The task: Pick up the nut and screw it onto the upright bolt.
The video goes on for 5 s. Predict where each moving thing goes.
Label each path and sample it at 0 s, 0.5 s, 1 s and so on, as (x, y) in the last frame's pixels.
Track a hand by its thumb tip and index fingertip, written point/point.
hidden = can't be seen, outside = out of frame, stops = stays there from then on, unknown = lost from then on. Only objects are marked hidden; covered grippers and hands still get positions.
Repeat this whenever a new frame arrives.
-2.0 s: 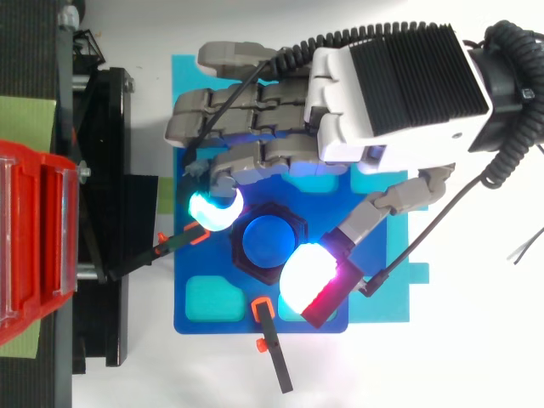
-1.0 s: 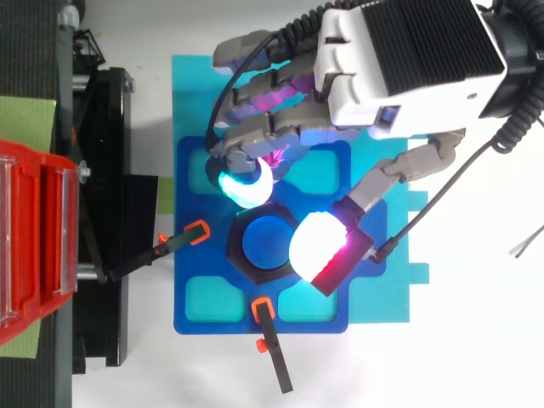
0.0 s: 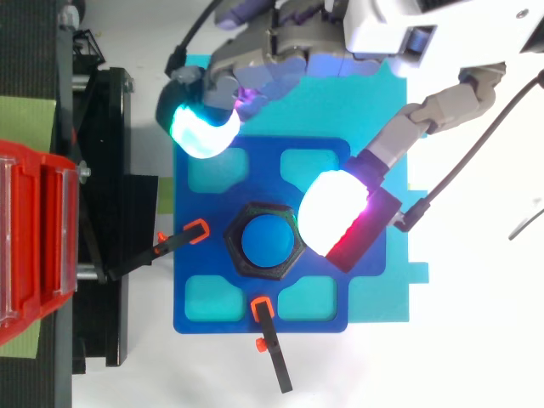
five-fingered robot hand: (321, 224)/(207, 140) (315, 315)/(179, 255) (313, 317)/(176, 256) (317, 305)/(200, 244) (319, 303)/(208, 239) (320, 291)/(219, 221) (324, 273)/(238, 204) (330, 259)/(245, 189) (330, 261)/(203, 180) (331, 263)/(162, 172) (326, 283)/(171, 201)

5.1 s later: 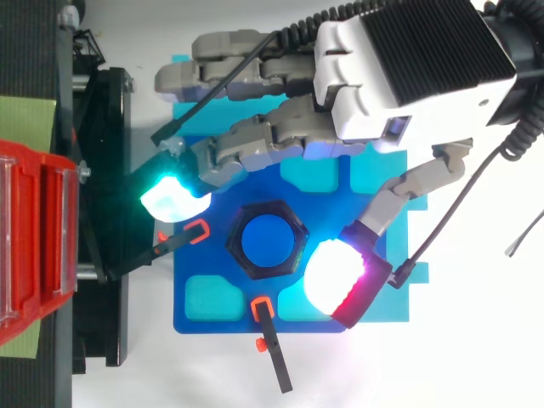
five-fingered robot hand: (326, 287)/(173, 207) (331, 277)/(200, 204) (336, 266)/(226, 201) (335, 253)/(256, 195) (335, 241)/(286, 188) (335, 242)/(266, 180) (335, 244)/(246, 173) (332, 254)/(230, 175) (326, 275)/(220, 193) (320, 297)/(209, 211) (323, 295)/(213, 212)

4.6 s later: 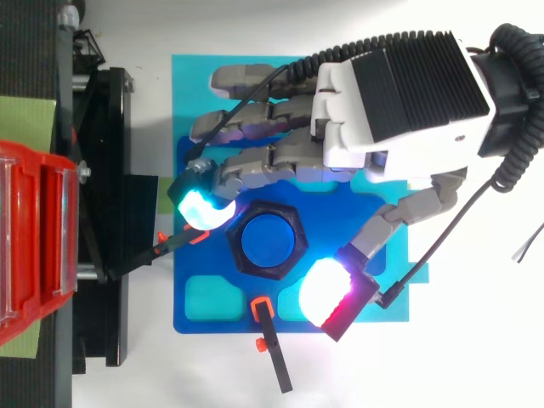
five-fingered robot hand: (319, 302)/(207, 215) (324, 294)/(214, 212) (330, 285)/(222, 209) (328, 275)/(226, 207) (320, 264)/(227, 207) (323, 270)/(228, 206) (335, 259)/(222, 183) (388, 217)/(265, 138) (525, 200)/(380, 94) (542, 161)/(450, 30) (542, 157)/(459, 21)

